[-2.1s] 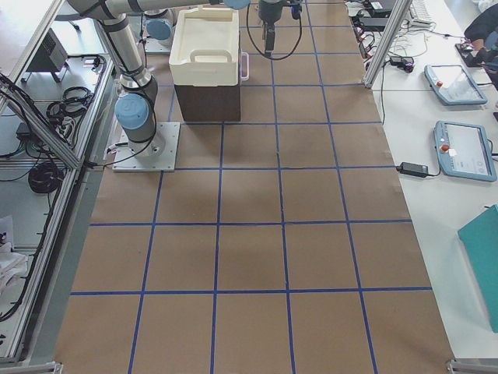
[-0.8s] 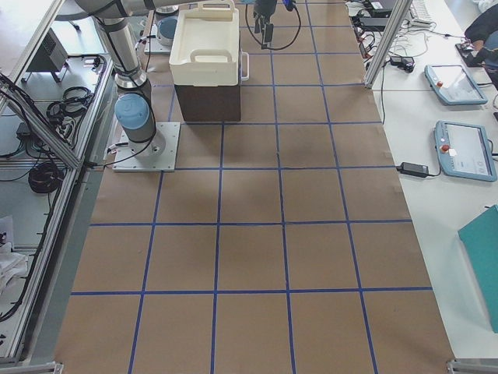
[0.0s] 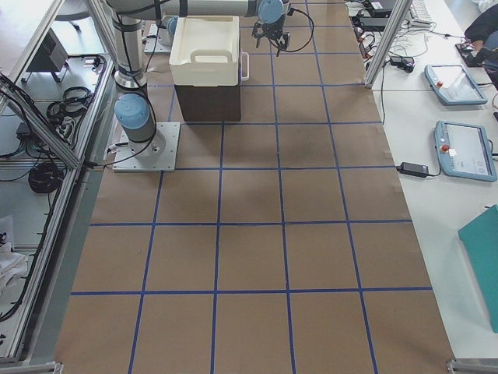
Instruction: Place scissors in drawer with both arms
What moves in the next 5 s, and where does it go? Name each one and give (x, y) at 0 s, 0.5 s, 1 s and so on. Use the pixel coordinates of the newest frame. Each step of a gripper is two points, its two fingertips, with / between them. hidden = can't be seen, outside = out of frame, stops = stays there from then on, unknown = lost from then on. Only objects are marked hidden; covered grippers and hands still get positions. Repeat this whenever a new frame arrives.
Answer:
wooden drawer with white handle: (221, 70) (221, 70) (221, 70) (221, 70) (222, 70) (223, 70) (224, 70) (227, 70) (230, 70) (234, 70) (239, 70)
robot's left gripper: outside (270, 2)/(257, 2) (267, 9)/(254, 8) (266, 13)/(252, 12) (267, 15)/(254, 14) (265, 15)/(258, 15) (265, 14)/(259, 14) (268, 9)/(263, 9) (271, 5)/(266, 5) stops
robot's right gripper: (258, 49)/(277, 57) (253, 61)/(271, 66) (254, 63)/(271, 68) (248, 64)/(266, 70) (246, 66)/(263, 73) (245, 68)/(262, 75) (248, 70)/(261, 75) (250, 70)/(260, 73) (256, 66)/(265, 68) (260, 67)/(270, 70) (265, 68)/(275, 69)

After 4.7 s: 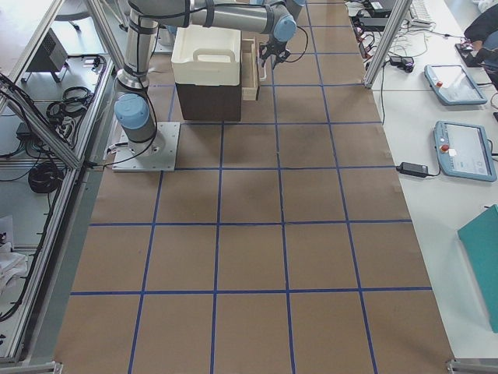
wooden drawer with white handle: (237, 70) (242, 71) (247, 71) (252, 71) (257, 71) (262, 72) stops
robot's left gripper: (271, 4)/(266, 4) (271, 4)/(265, 3) (271, 0)/outside outside outside outside outside outside outside (271, 11)/(264, 11) (269, 28)/(262, 29)
robot's right gripper: (263, 67)/(272, 69) (268, 68)/(277, 70) (272, 69)/(281, 71) (277, 71)/(286, 73) (282, 70)/(292, 71) (287, 69)/(297, 70) (290, 69)/(300, 70) (292, 56)/(309, 59) (279, 45)/(299, 52) (265, 40)/(277, 53) (265, 39)/(272, 53)

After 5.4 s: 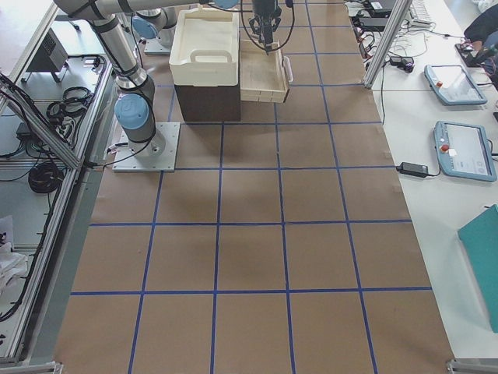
orange-handled scissors: (265, 40) (262, 50) (259, 60) (257, 67) stops
robot's left gripper: (267, 42)/(260, 43) (265, 57)/(259, 58) (262, 62)/(256, 62) (264, 62)/(253, 63) (269, 49)/(251, 50) (271, 17)/(254, 20) outside outside outside stops

